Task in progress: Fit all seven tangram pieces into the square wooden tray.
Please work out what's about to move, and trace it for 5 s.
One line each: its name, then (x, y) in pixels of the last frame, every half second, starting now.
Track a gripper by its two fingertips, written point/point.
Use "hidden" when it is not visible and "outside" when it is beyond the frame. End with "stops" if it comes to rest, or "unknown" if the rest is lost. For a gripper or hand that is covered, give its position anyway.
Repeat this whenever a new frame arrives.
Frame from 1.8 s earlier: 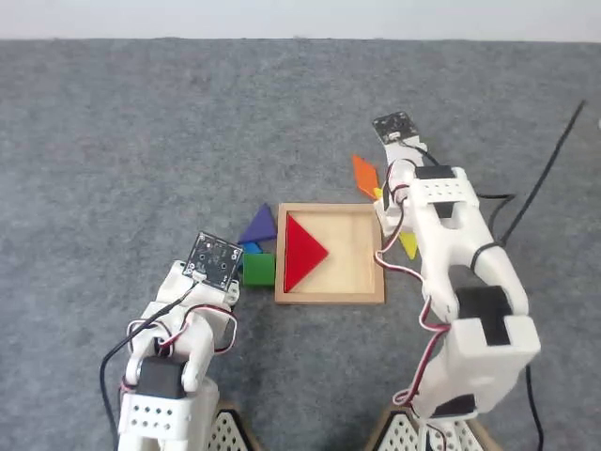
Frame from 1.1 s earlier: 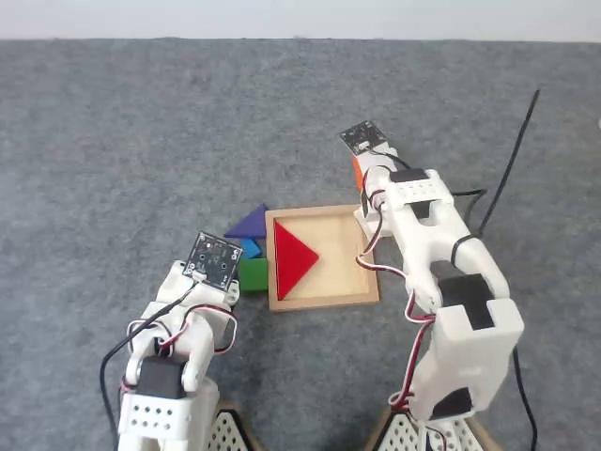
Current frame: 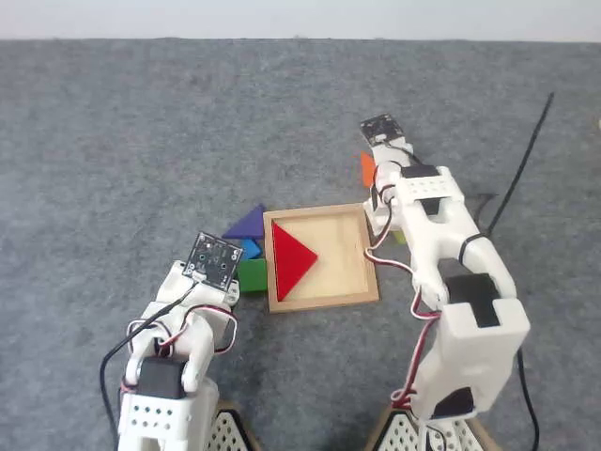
large yellow triangle: (397, 208) (397, 212) hidden (322, 223) (322, 233) (322, 236) (332, 239) (339, 241) (339, 241) (337, 241) (331, 231)
right gripper: (382, 217)/(414, 204) (374, 219)/(406, 206) (329, 221)/(359, 204) (307, 235)/(335, 215) (305, 246)/(333, 223) (303, 248)/(335, 224) (311, 237)/(346, 215) (344, 230)/(376, 213) (379, 245)/(404, 234) (374, 255)/(390, 247) (367, 233)/(380, 227)

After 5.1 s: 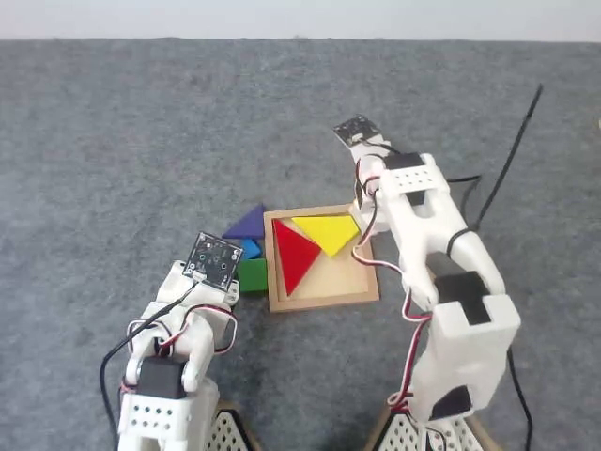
square wooden tray: (321, 257) (316, 259) (316, 259) (331, 255) (344, 251) stops
large red triangle: (294, 255) (285, 262) (285, 262) (300, 256) (313, 252) stops
large yellow triangle: (330, 229) (304, 230) (304, 230) (322, 226) (337, 222) stops
orange parallelogram: hidden (373, 175) (373, 175) hidden hidden (379, 173) (395, 173) (439, 192) (479, 250) (491, 271) (492, 274)
right gripper: (365, 228)/(378, 223) (331, 228)/(343, 222) (347, 225)/(359, 220) (357, 213)/(371, 208) (364, 199)/(383, 193) (362, 181)/(393, 172) (382, 179)/(410, 175) (424, 196)/(452, 197) (463, 249)/(492, 255) (476, 257)/(508, 266) (465, 268)/(502, 274)

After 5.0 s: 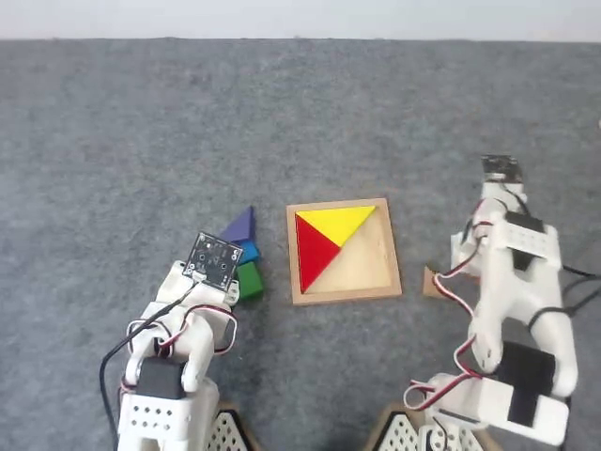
orange parallelogram: (492, 274) (493, 278) (494, 282) hidden hidden hidden (510, 286) (513, 286) hidden (505, 281) hidden
right gripper: (465, 268)/(502, 274) (469, 273)/(505, 280) (472, 279)/(507, 286) (455, 269)/(492, 274) (462, 277)/(499, 282) (478, 281)/(513, 289) (493, 283)/(525, 294) (490, 280)/(523, 291) (472, 268)/(510, 276) (483, 274)/(520, 287) (478, 280)/(516, 290)

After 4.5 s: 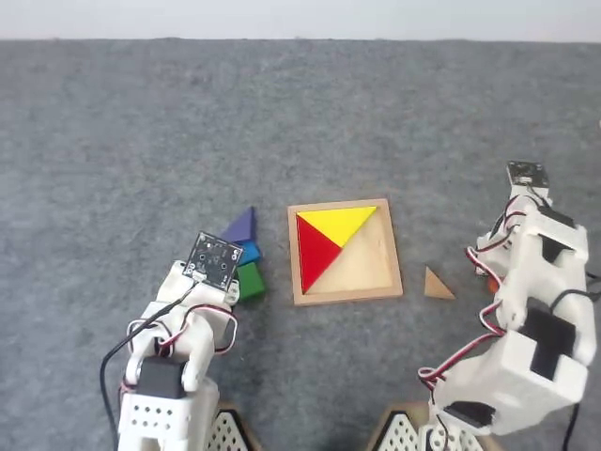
orange parallelogram: (505, 281) hidden hidden hidden hidden hidden hidden hidden hidden (555, 309) hidden
right gripper: (483, 274)/(520, 287) (478, 280)/(516, 290) (474, 286)/(512, 294) (481, 288)/(518, 298) (496, 288)/(531, 301) (511, 289)/(544, 304) (526, 292)/(558, 309) (539, 295)/(569, 313) (534, 293)/(565, 310) (511, 279)/(546, 293) (531, 293)/(565, 312)

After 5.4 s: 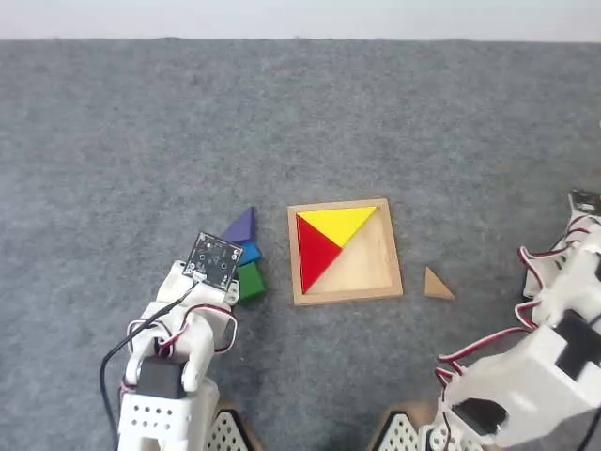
orange parallelogram: hidden hidden hidden (423, 236) (366, 227) (364, 231) (370, 228) (376, 234) stops
right gripper: (533, 293)/(569, 314) (546, 294)/(569, 307) (503, 270)/(526, 279) (410, 233)/(435, 234) (352, 225)/(378, 223) (349, 229)/(376, 227) (355, 226)/(383, 224) (361, 229)/(390, 227) (362, 232)/(392, 230) (364, 226)/(395, 223) (372, 208)/(405, 204)

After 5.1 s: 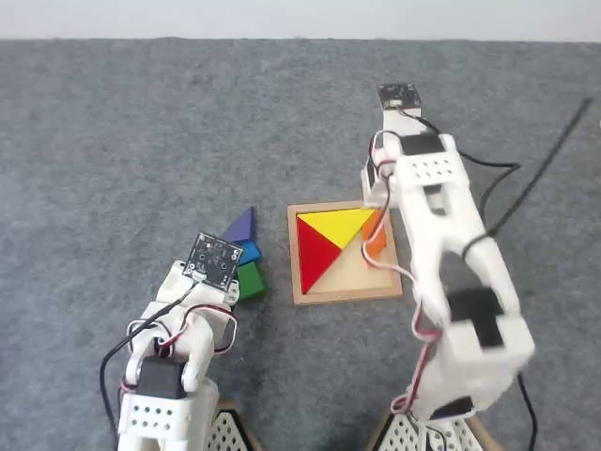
small brown triangle: hidden (436, 287) (436, 287) (436, 287) (436, 291) hidden (435, 290) (430, 272) (386, 249) (350, 241) hidden
right gripper: (374, 204)/(407, 200) (408, 270)/(441, 260) (417, 291)/(450, 277) (419, 294)/(451, 279) (421, 294)/(451, 278) (421, 305)/(451, 283) (422, 303)/(448, 284) (418, 276)/(441, 265) (373, 249)/(396, 244) (335, 241)/(360, 240) (335, 244)/(365, 241)

